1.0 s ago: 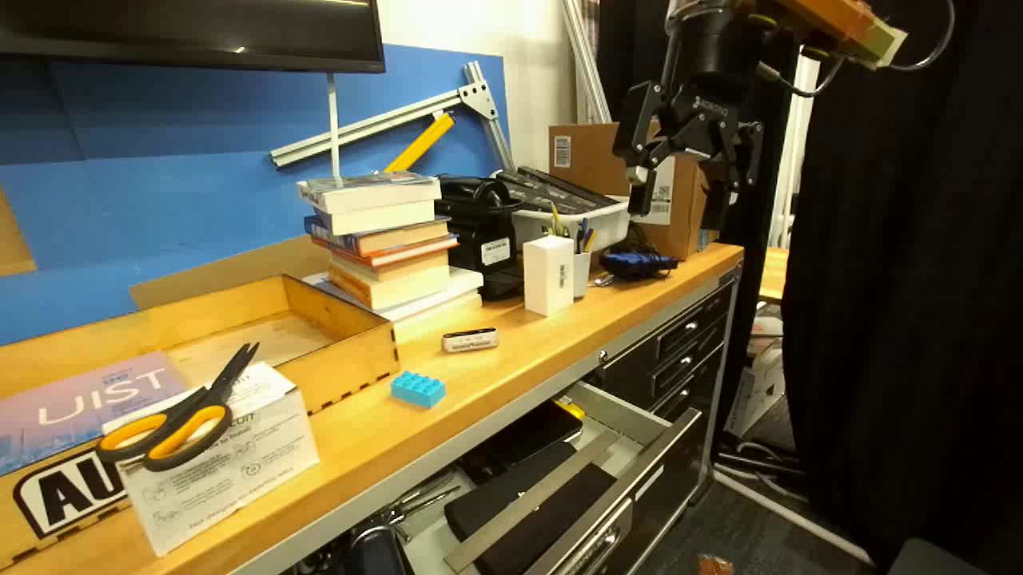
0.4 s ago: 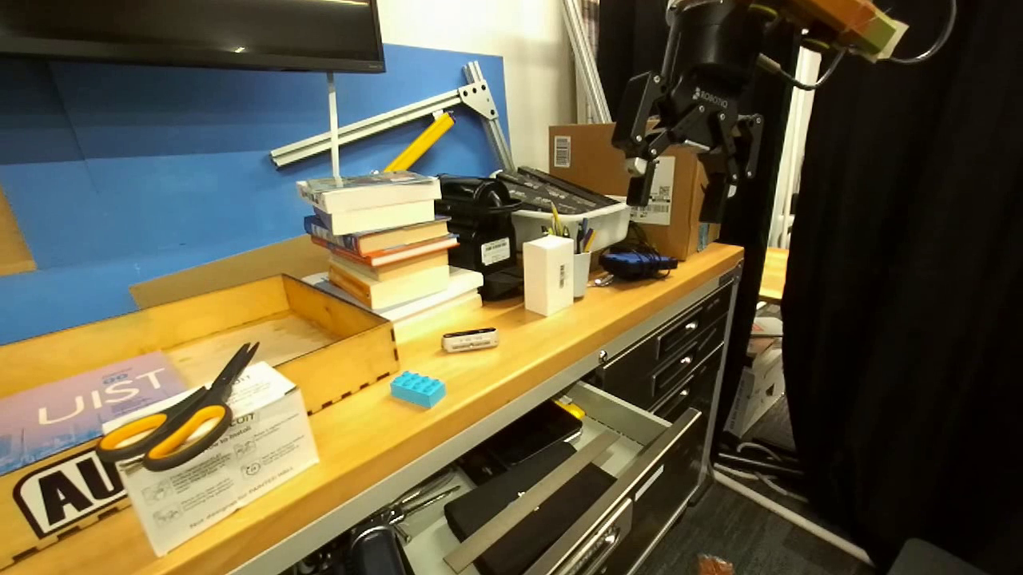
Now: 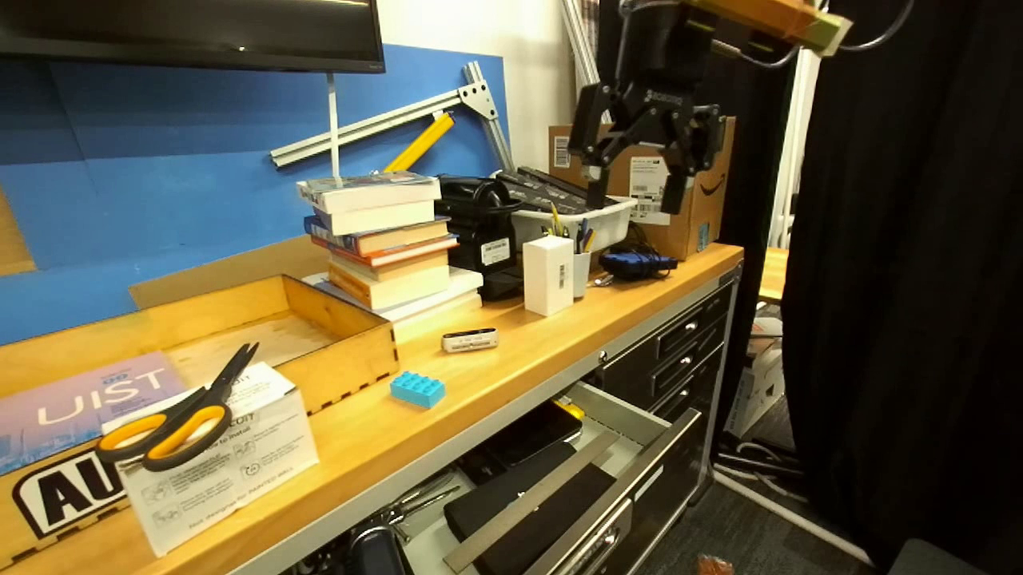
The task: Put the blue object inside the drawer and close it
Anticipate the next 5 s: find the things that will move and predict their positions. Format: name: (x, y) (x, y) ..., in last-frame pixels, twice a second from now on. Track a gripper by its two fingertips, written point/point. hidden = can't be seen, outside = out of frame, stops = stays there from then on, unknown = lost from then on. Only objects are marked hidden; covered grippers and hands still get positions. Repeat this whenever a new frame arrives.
blue toy brick: (417, 388) (417, 388) (417, 388) (417, 388) (417, 388) (418, 388) (436, 383) (490, 375) (536, 424) (550, 477) (559, 502)
gripper: (667, 213)/(598, 210) (530, 256)/(462, 276) (464, 343)/(399, 373) (468, 377)/(406, 411) (451, 375)/(408, 396) (444, 381)/(404, 402) (447, 380)/(423, 392) (507, 375)/(483, 388) (553, 419)/(529, 435) (563, 448)/(522, 479) (570, 444)/(516, 485)

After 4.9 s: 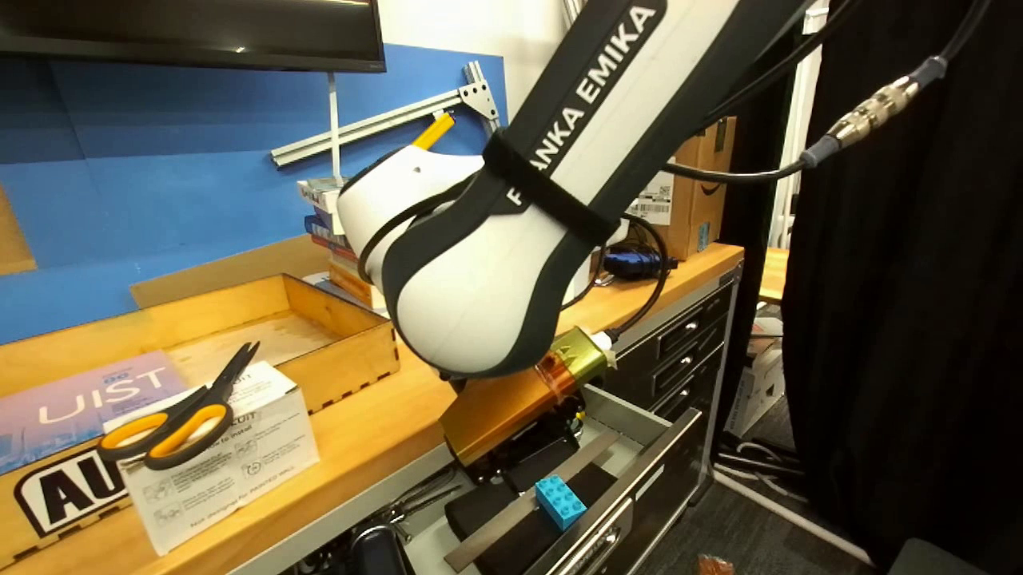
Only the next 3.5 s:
blue toy brick: (559, 502) (559, 502) (559, 502) (556, 499) (537, 485) (510, 466) (484, 449) hidden
black metal drawer with grey interior: (527, 492) (527, 492) (527, 492) (524, 492) (507, 491) (485, 490) (461, 489) (452, 487)
gripper: (570, 444)/(516, 485) (579, 442)/(515, 488) (624, 447)/(565, 491) (677, 448)/(624, 494) (705, 514)/(656, 566) (640, 542)/(580, 573) (575, 529)/(512, 540) (575, 520)/(513, 528)

